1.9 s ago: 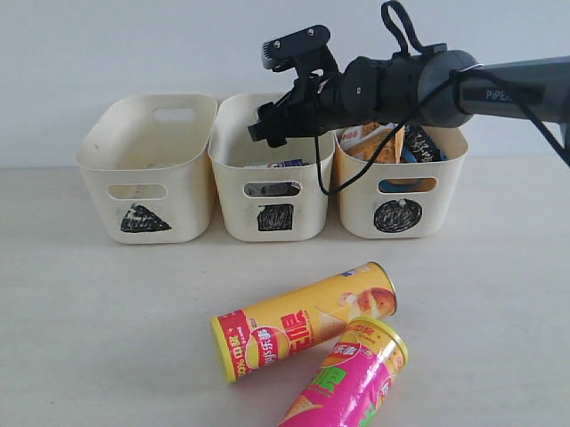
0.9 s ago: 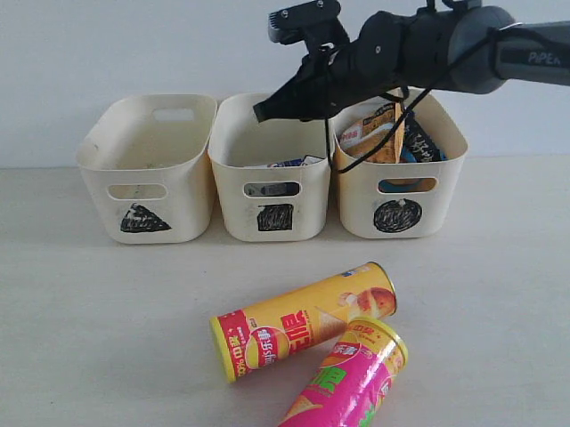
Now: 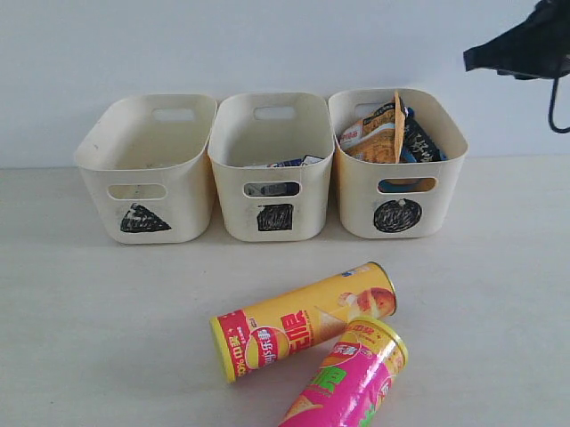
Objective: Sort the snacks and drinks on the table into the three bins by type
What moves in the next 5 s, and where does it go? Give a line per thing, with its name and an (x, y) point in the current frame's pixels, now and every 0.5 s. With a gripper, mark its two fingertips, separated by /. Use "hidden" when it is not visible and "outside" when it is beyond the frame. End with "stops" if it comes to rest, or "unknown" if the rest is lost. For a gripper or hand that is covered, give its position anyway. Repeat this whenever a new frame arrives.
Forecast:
robot's right gripper: (501, 67)/(501, 67) (558, 74)/(558, 74) outside outside outside outside outside outside outside outside outside

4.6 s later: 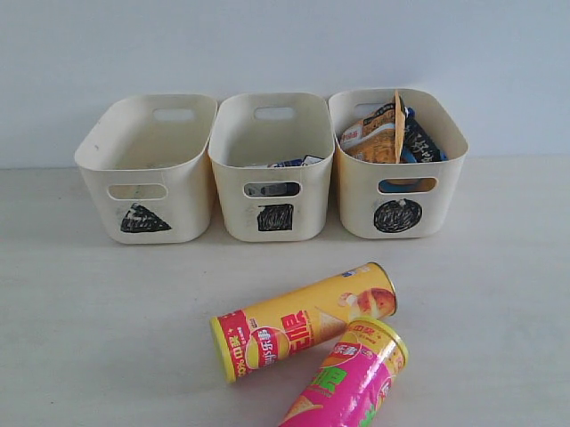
robot's left gripper: outside outside outside outside outside (43, 145)/(47, 146) (189, 247)/(191, 249) (278, 279)/(293, 316) (271, 283)/(290, 363) (290, 279)/(308, 352) (289, 287)/(303, 358)

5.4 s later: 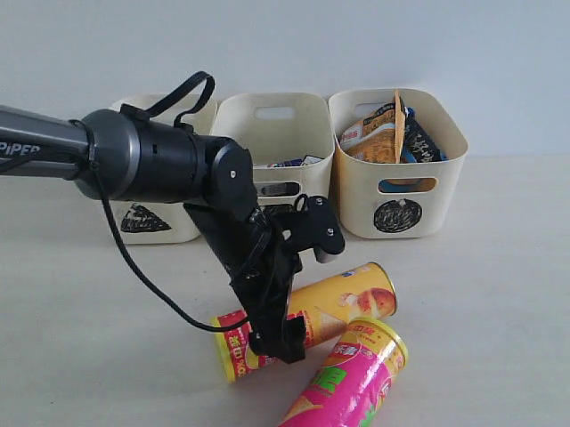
yellow chip can: (305, 320) (300, 307) (297, 289) (292, 243) (278, 172) (217, 135) (156, 97) (151, 121) (160, 159) (171, 174) (175, 173)
pink chip can: (340, 394) (331, 392) (326, 391) stops
robot's left gripper: (288, 288)/(301, 357) (287, 294)/(296, 347) (288, 271)/(299, 320) (282, 227)/(296, 277) (251, 125)/(276, 175) (96, 53)/(147, 73) (126, 99)/(172, 107) (124, 111)/(167, 118) (116, 109)/(177, 119) (127, 92)/(139, 95) (116, 96)/(119, 98)

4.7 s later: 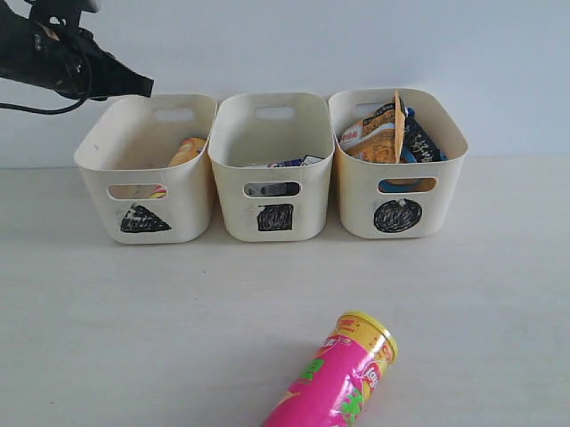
pink chip can: (326, 391) (326, 391) (326, 391) (326, 391) (326, 391) (326, 391) (326, 391) (319, 389) (300, 386) (236, 253) (141, 130)
robot's left gripper: (122, 84)/(125, 85) (126, 105)/(129, 106) (197, 157)/(200, 159) (290, 219)/(293, 221) (312, 314)/(315, 317) (311, 354)/(314, 358) (289, 335)/(359, 424) (294, 365)/outside (299, 373)/outside (240, 224)/(286, 264) (126, 103)/(178, 124)

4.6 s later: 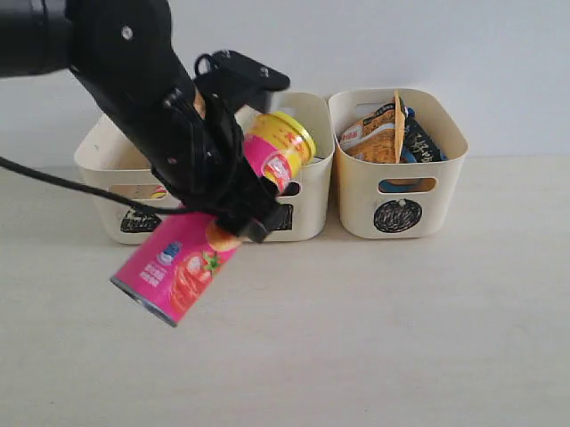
pink chip can: (216, 218) (122, 107) (122, 72) (140, 76) (147, 104) (148, 136) (147, 152) stops
robot's left gripper: (218, 197)/(264, 232) (106, 87)/(159, 105) (103, 47)/(153, 60) (127, 73)/(171, 84) (139, 97)/(180, 109) (131, 103)/(187, 119) (119, 82)/(165, 94) (95, 81)/(99, 82) (39, 120)/(43, 122) outside outside

